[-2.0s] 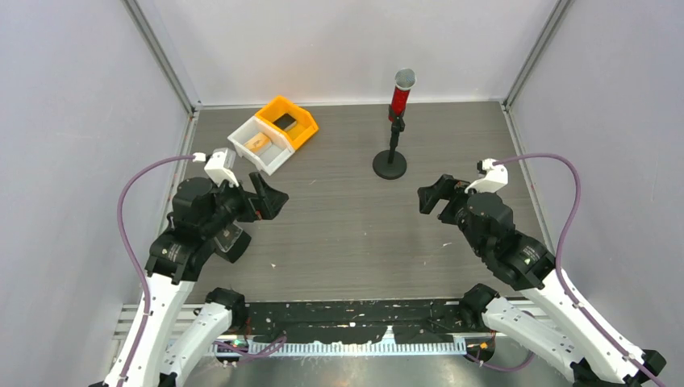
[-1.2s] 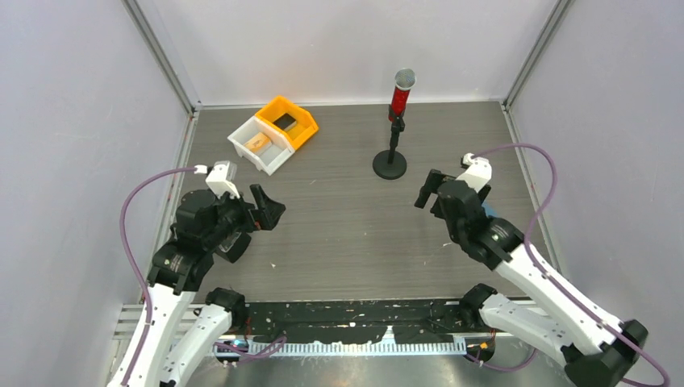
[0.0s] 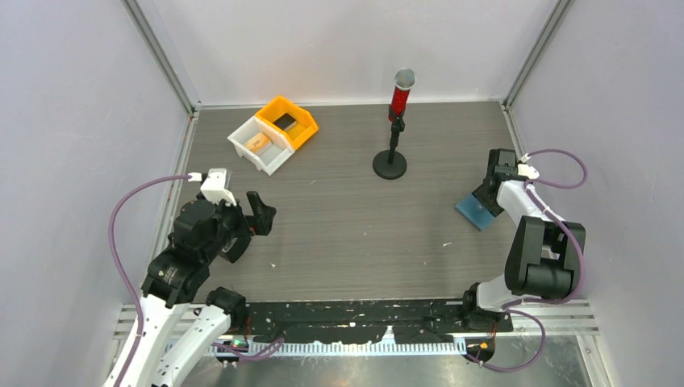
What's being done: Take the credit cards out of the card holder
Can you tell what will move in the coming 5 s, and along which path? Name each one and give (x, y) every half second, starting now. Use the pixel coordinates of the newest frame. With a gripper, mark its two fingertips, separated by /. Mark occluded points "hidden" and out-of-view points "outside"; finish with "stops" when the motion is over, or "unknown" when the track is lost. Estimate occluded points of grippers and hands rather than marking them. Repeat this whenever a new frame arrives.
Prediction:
blue card holder: (476, 211) (476, 211) (458, 216) (411, 231) (386, 239) (382, 246) (382, 249) (379, 250) (374, 251) stops
robot's left gripper: (242, 207)/(275, 207) (243, 207)/(275, 207) (243, 207)/(275, 207) (244, 207)/(276, 208) (265, 212)/(293, 215) (287, 221)/(310, 221) (293, 223)/(315, 226) (302, 235)/(323, 239) (305, 242)/(326, 243) (303, 238)/(324, 239) (297, 240)/(319, 240)
robot's right gripper: (482, 201)/(493, 211) (479, 202)/(486, 210) (470, 203)/(471, 205) (415, 217)/(416, 218) (383, 225)/(384, 226) (373, 231)/(383, 235) (375, 227)/(395, 228) (378, 242)/(397, 246) (371, 265)/(389, 268) (348, 273)/(366, 270) (366, 243)/(392, 236)

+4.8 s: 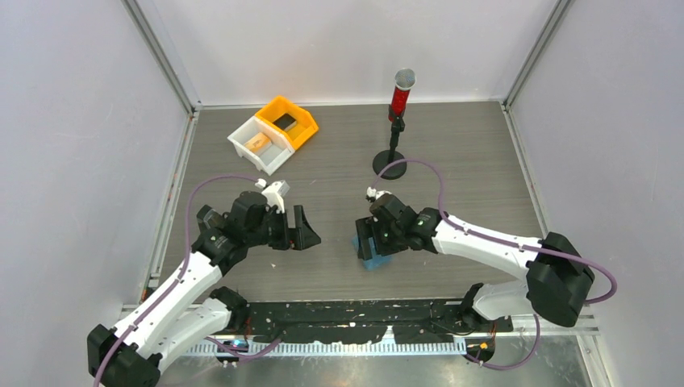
blue card holder: (371, 250) (371, 250) (371, 250) (370, 248) (359, 250) (350, 252) (347, 254) stops
robot's left gripper: (298, 238)/(320, 238) (294, 239)/(316, 239) (294, 240)/(316, 239) (294, 242)/(315, 241) (299, 245)/(319, 242) (312, 243)/(332, 239) (318, 243)/(337, 239) (322, 248)/(341, 244) stops
robot's right gripper: (360, 255)/(384, 249) (368, 242)/(391, 233) (372, 243)/(388, 237) (381, 238)/(385, 236) (369, 238)/(373, 237) (358, 239)/(361, 239) (356, 243)/(359, 243) (355, 242)/(358, 242) (354, 243)/(357, 243) (349, 241)/(352, 241) (359, 245)/(362, 245)

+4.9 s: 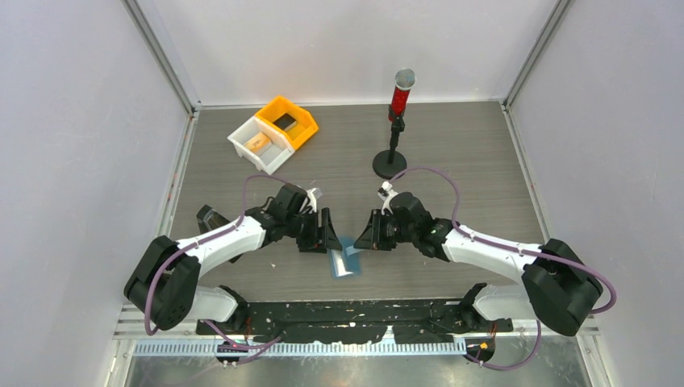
blue card holder: (344, 258) (351, 257) (352, 257) (351, 257) (349, 257) (343, 258) (341, 260) (347, 259) (355, 255) stops
robot's right gripper: (356, 244)/(359, 245) (378, 252)/(381, 253) (379, 252)/(383, 253) (378, 250)/(381, 250) (383, 240)/(395, 240) (349, 236)/(358, 234) (333, 250)/(341, 249) (347, 248)/(357, 247) (360, 251)/(369, 251) stops

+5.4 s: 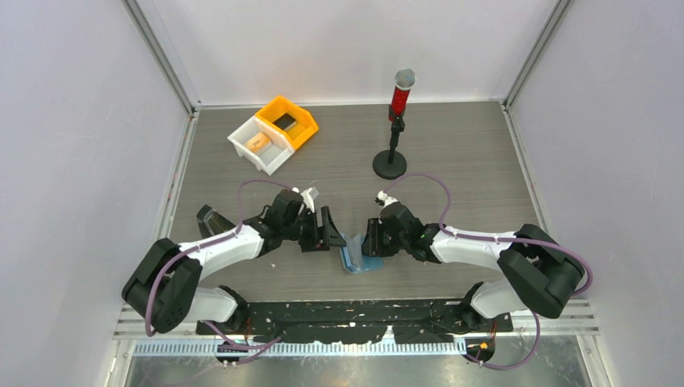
blue card holder: (360, 253) (360, 254) (360, 256) (360, 257) (359, 258) (357, 260) (356, 262) (356, 262) stops
black credit card: (348, 254) (349, 254) (351, 254) (351, 254) (349, 255) (346, 257) (346, 259) (353, 257) (363, 251) (369, 243) (367, 227)
robot's left gripper: (330, 247)/(345, 243) (334, 248)/(347, 244) (341, 246)/(343, 245) (342, 246)/(343, 246) (336, 249)/(338, 249) (334, 252)/(336, 251) (332, 255)/(334, 254) (333, 256)/(335, 256) (333, 256)/(335, 256) (324, 257)/(337, 254) (330, 232)/(342, 229)
robot's right gripper: (361, 251)/(369, 250) (363, 251)/(371, 251) (366, 252)/(377, 251) (350, 236)/(362, 235) (359, 252)/(367, 252) (353, 253)/(359, 253) (354, 254)/(357, 254) (360, 250)/(361, 250) (373, 243)/(374, 243) (377, 236)/(377, 236) (374, 221)/(374, 222)

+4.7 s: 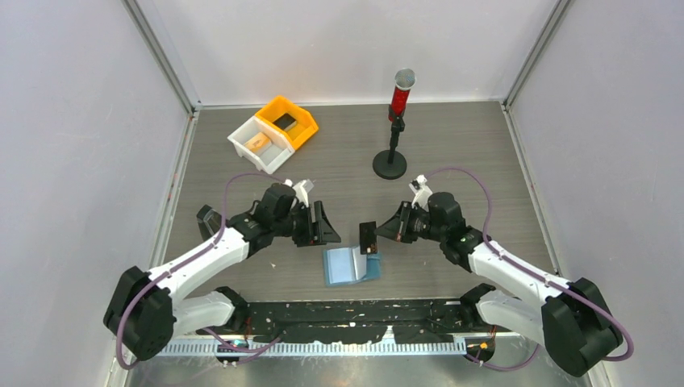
black credit card: (368, 237) (366, 217) (374, 207) (383, 200) (386, 199) (388, 199) (364, 179) (300, 139) (282, 124) (280, 121) (280, 118)
robot's left gripper: (326, 242)/(340, 239) (335, 226)/(346, 222) (346, 215)/(352, 210) (363, 218)/(368, 213) (369, 210)/(371, 207) (373, 205)/(373, 205) (347, 180)/(348, 180) (282, 138)/(282, 137) (273, 122)/(273, 122) (267, 118)/(267, 118) (271, 115)/(271, 115)
robot's right gripper: (376, 231)/(377, 231) (378, 212)/(378, 213) (388, 202)/(388, 203) (397, 198)/(397, 199) (399, 198)/(399, 199) (400, 199)/(400, 200) (396, 201)/(397, 209) (392, 209)/(398, 215) (391, 208)/(403, 211) (387, 205)/(403, 211) (384, 200)/(402, 206)

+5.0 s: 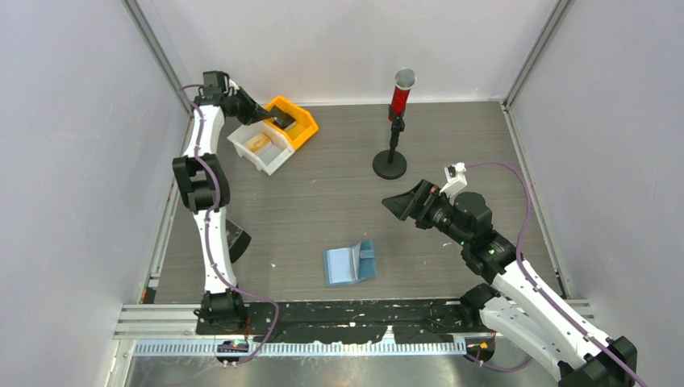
robot's left gripper: (271, 115)/(271, 114) (272, 116)/(272, 115) (269, 115)/(270, 113) (268, 113)/(269, 110) (268, 109)/(269, 105) (269, 112)/(272, 108) (289, 121)/(293, 117) (310, 195)/(316, 192) (300, 233)/(307, 231) (299, 243)/(306, 241) (300, 252)/(308, 250)
robot's right gripper: (384, 200)/(402, 206) (384, 198)/(403, 204) (384, 196)/(402, 203) (383, 196)/(403, 203) (383, 196)/(403, 203) (381, 198)/(401, 206) (378, 207)/(395, 213) (363, 233)/(377, 236) (339, 247)/(351, 249) (339, 257)/(355, 257) (342, 260)/(363, 260)

